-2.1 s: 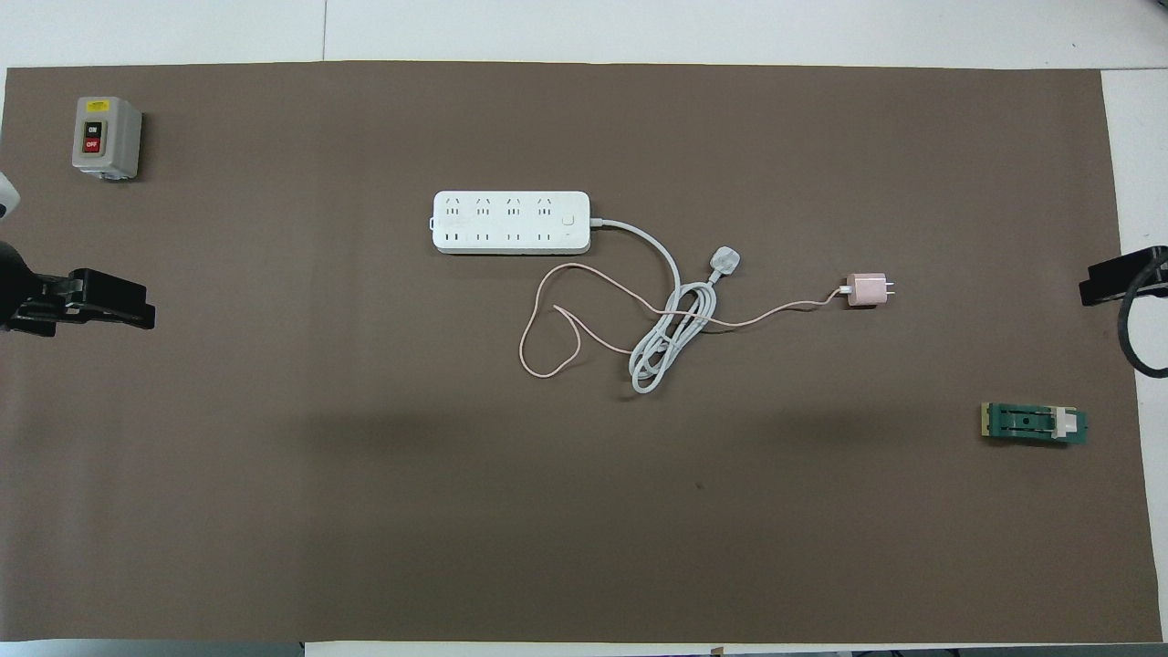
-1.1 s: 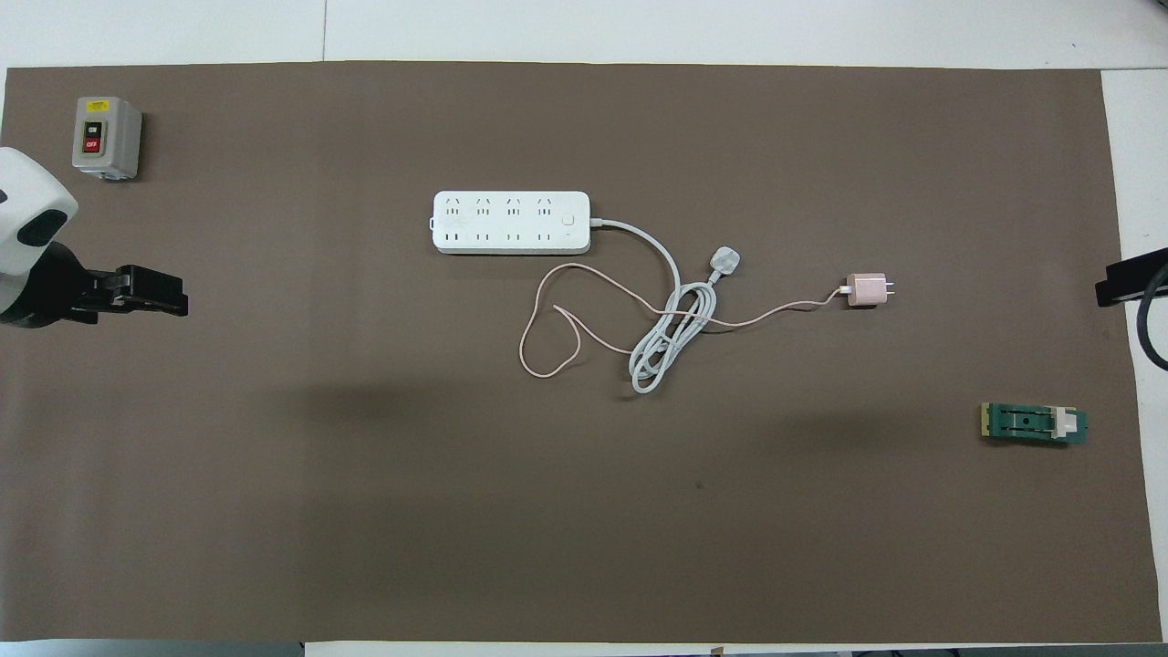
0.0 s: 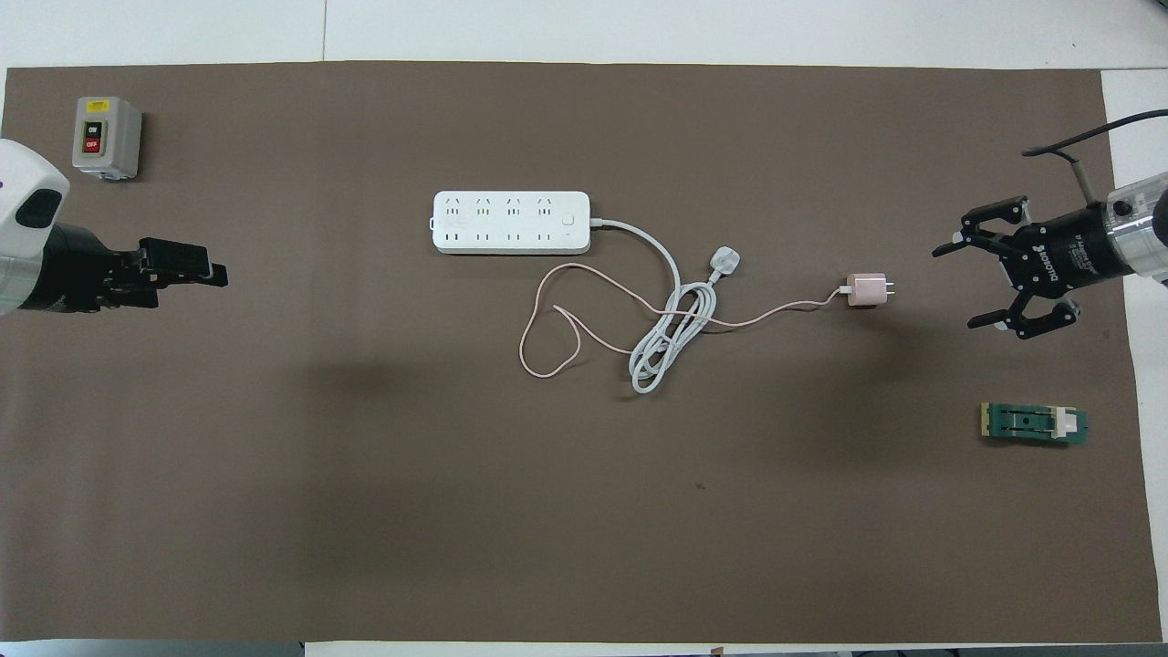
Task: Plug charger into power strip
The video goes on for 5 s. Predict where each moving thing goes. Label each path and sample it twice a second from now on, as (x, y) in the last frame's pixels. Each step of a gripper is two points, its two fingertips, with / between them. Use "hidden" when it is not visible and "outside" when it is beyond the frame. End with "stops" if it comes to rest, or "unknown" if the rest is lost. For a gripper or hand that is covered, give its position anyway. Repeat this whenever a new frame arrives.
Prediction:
pink charger with cable: (867, 288) (867, 288) (867, 288) (867, 288) (863, 286) (850, 279) (789, 241) (690, 234) (564, 237) (507, 240) (499, 243)
robot's left gripper: (219, 276)/(154, 297) (221, 308)/(190, 322) (288, 323)/(304, 339) (402, 284)/(431, 313) (445, 282)/(458, 304) (452, 266)/(460, 285) (446, 234)/(464, 260) (459, 242)/(476, 271) stops
robot's right gripper: (972, 318)/(938, 253) (914, 324)/(895, 262) (886, 323)/(875, 261) (878, 321)/(869, 261) (866, 306)/(861, 273) (853, 298)/(848, 265) (785, 264)/(780, 227) (688, 261)/(683, 220) (561, 267)/(560, 224) (509, 269)/(510, 225) (503, 273)/(505, 229)

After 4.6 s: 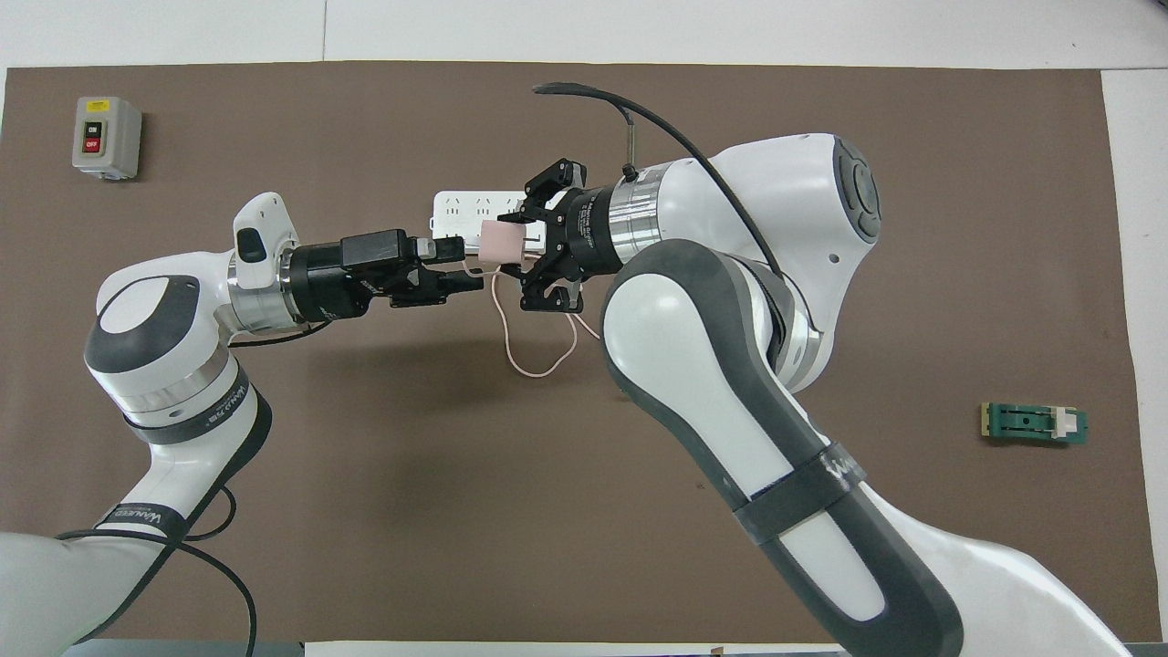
pink charger with cable: (502, 241) (498, 243) (495, 245) (491, 246) (491, 246) (491, 246) (490, 244) (490, 241) (465, 229) (407, 212) (310, 239)
robot's left gripper: (461, 246)/(479, 274) (458, 241)/(476, 270) (451, 222)/(470, 252) (456, 223)/(475, 254) (464, 227)/(482, 257) (468, 226)/(485, 256) (482, 231)/(493, 252) (490, 236)/(495, 246) (485, 227)/(490, 237) (408, 201)/(408, 214) (317, 237)/(302, 249)
robot's right gripper: (508, 270)/(510, 225) (502, 274)/(504, 229) (497, 274)/(499, 229) (498, 274)/(500, 230) (497, 274)/(499, 230) (497, 274)/(499, 230) (497, 274)/(499, 230) (496, 270)/(498, 225) (500, 289)/(505, 207) (505, 284)/(512, 202) (580, 253)/(587, 169)

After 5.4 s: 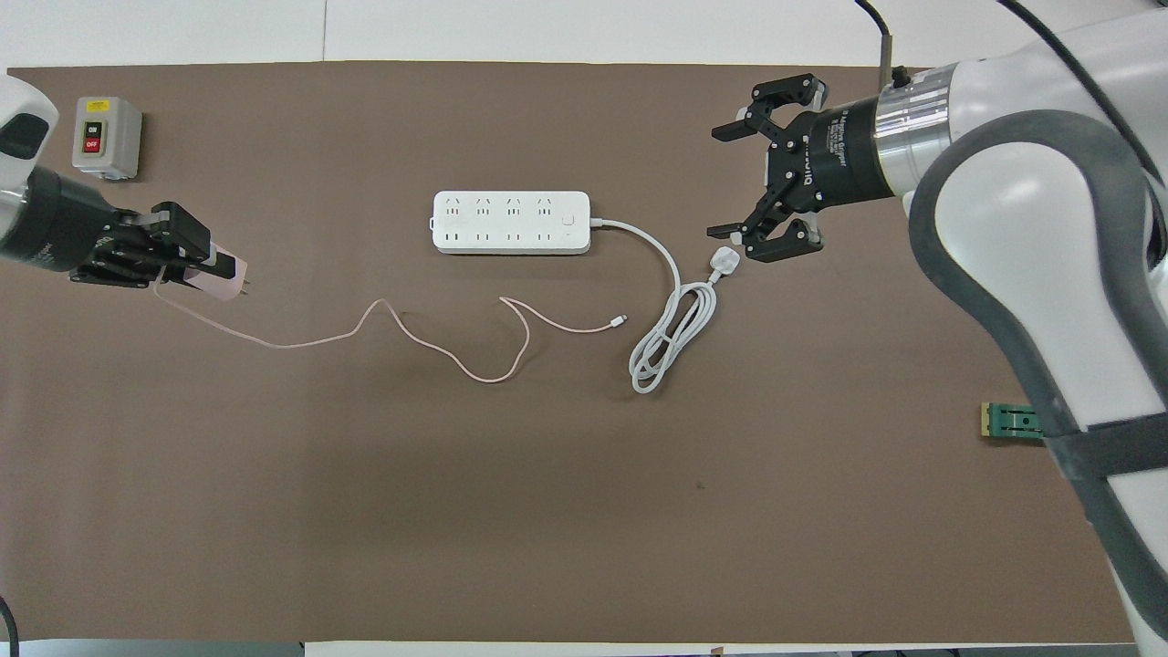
pink charger with cable: (219, 272) (207, 275) (236, 253) (298, 239) (375, 232) (415, 219) (441, 234) (448, 235) (438, 227) (445, 226) (451, 228)
robot's left gripper: (228, 269)/(207, 279) (214, 269)/(187, 278) (241, 234)/(219, 255) (307, 229)/(297, 256) (380, 220)/(376, 244) (414, 209)/(413, 232) (437, 223)/(438, 245) (443, 223)/(444, 245) (429, 218)/(431, 239) (439, 217)/(441, 239) (444, 219)/(445, 240)
robot's right gripper: (712, 229)/(717, 140) (853, 258)/(826, 172) (982, 270)/(919, 216) (1122, 254)/(1032, 244) outside/(1091, 301) outside/(1106, 309) outside/(1111, 305) outside/(1097, 304) stops

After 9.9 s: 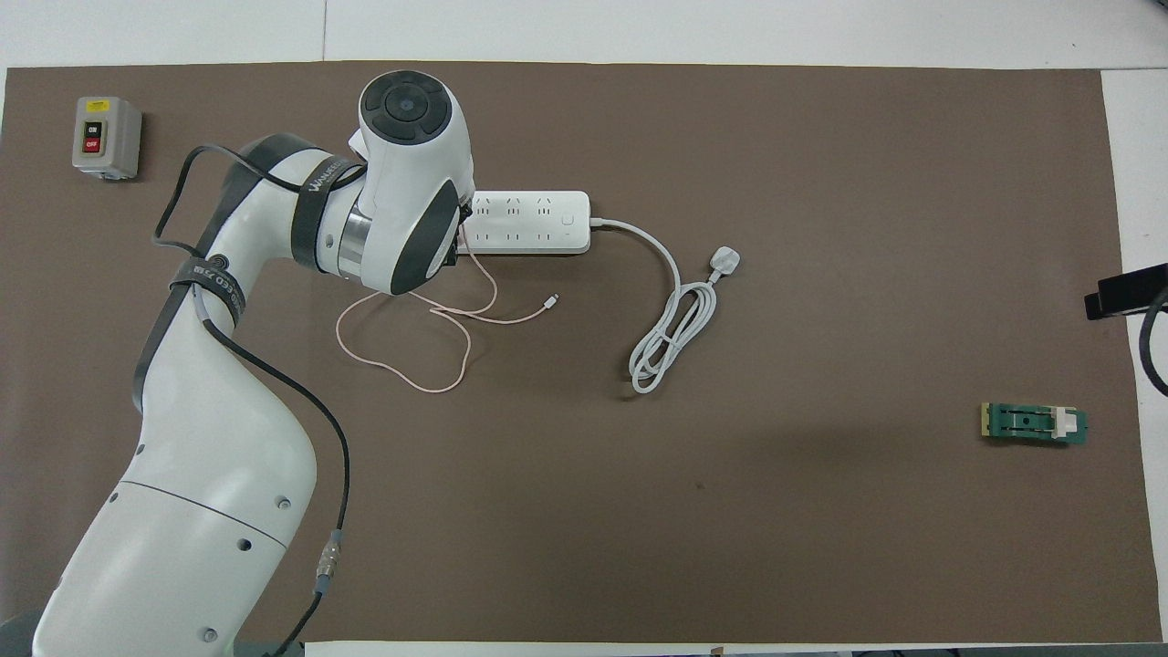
robot's left gripper: (448, 220)/(449, 242) (446, 224)/(444, 245) (446, 224)/(444, 245) (444, 205)/(440, 265) (445, 199)/(443, 260) (449, 198)/(446, 259) (452, 213)/(449, 274) (453, 213)/(449, 274) (452, 213)/(448, 274) (441, 211)/(437, 272) (411, 192)/(404, 258)

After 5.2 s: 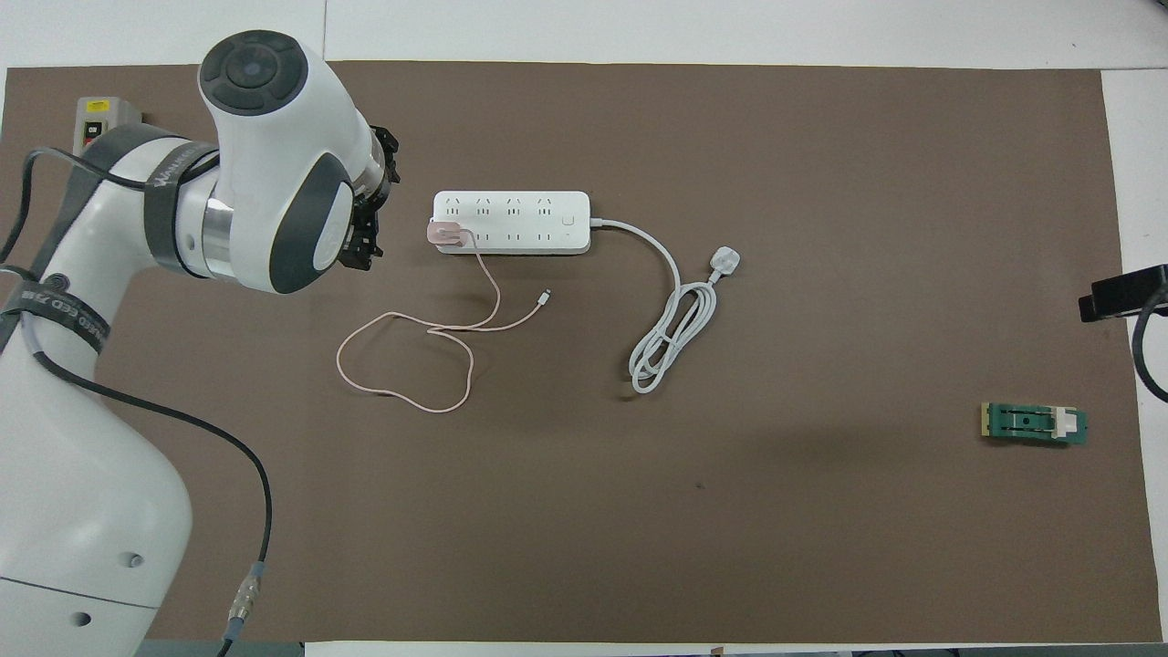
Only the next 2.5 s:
robot's left gripper: (390, 181)/(376, 250) (257, 175)/(201, 239) (118, 212)/(29, 249) (27, 293)/outside (71, 300)/outside (104, 309)/(3, 304)

